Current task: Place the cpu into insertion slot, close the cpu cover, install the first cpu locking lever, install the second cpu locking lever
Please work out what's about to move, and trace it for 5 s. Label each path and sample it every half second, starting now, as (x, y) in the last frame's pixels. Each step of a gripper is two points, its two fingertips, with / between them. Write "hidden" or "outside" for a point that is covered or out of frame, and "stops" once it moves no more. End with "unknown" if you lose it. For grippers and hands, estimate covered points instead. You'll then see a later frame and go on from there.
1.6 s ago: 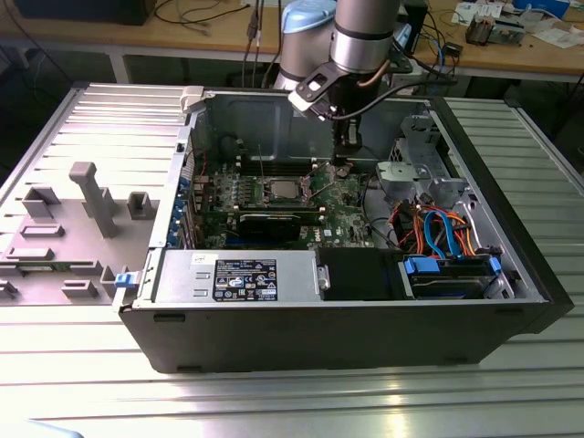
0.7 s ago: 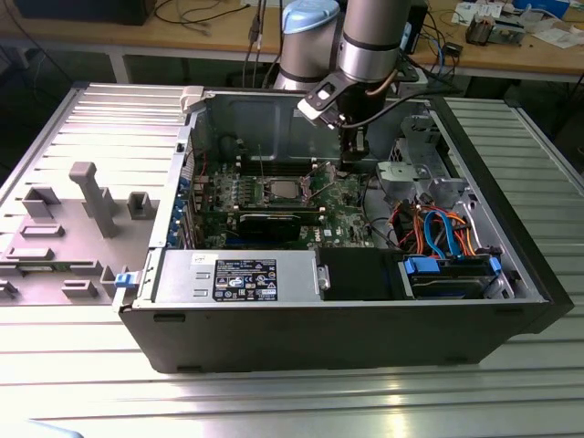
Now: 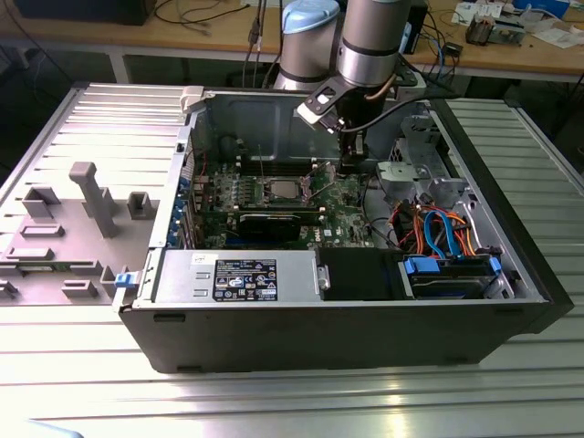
gripper: (344, 172)/(344, 172) (344, 172)/(344, 172) (343, 172)/(343, 172) (339, 172)/(339, 172) (337, 172)/(337, 172) (337, 172)/(337, 172) (336, 172)/(336, 172) (335, 172)/(334, 172) (333, 172)/(333, 172) stops

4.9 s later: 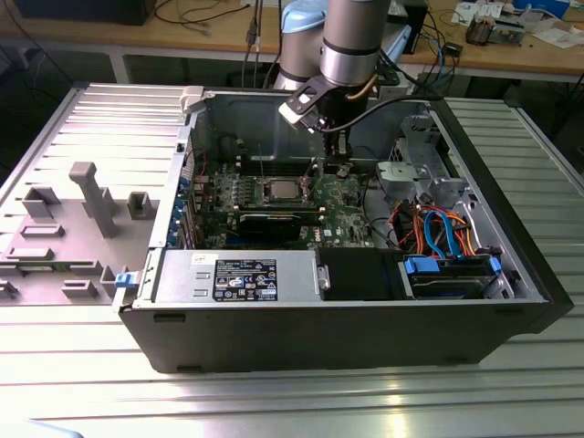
metal cpu socket cover: (311, 178) (311, 178) (310, 178) (310, 178) (309, 178) (308, 178) (308, 178) (307, 178) (306, 178) (303, 178) (294, 182)
gripper: (330, 172)/(330, 172) (329, 172)/(328, 171) (327, 172)/(327, 171) (325, 172)/(325, 172) (324, 172)/(324, 172) (322, 172)/(322, 172) (320, 172)/(320, 172) (319, 172)/(319, 172) (317, 172)/(317, 172) stops

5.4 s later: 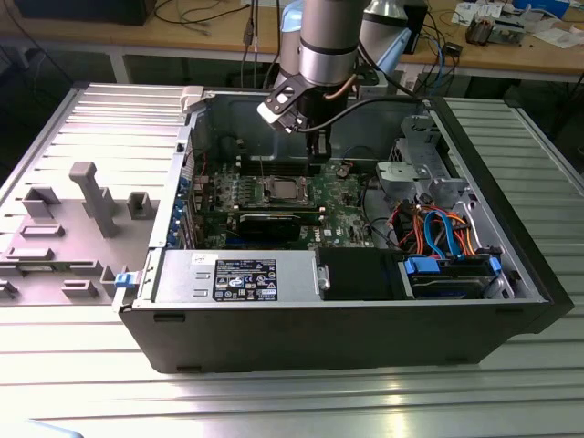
gripper: (313, 172)/(313, 172) (308, 173)/(308, 172) (302, 174)/(302, 174) (294, 176)/(294, 176) (288, 178)/(288, 178) (280, 181)/(280, 181) (277, 184)/(277, 184) stops

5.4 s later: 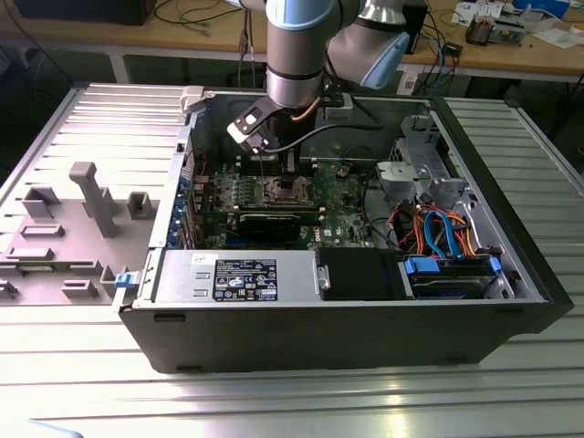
gripper: (286, 186)/(286, 186) (288, 186)/(288, 186) (288, 186)/(288, 186) (288, 186)/(288, 186) (288, 183)/(288, 183) (289, 174)/(289, 174) (290, 166)/(290, 166) stops

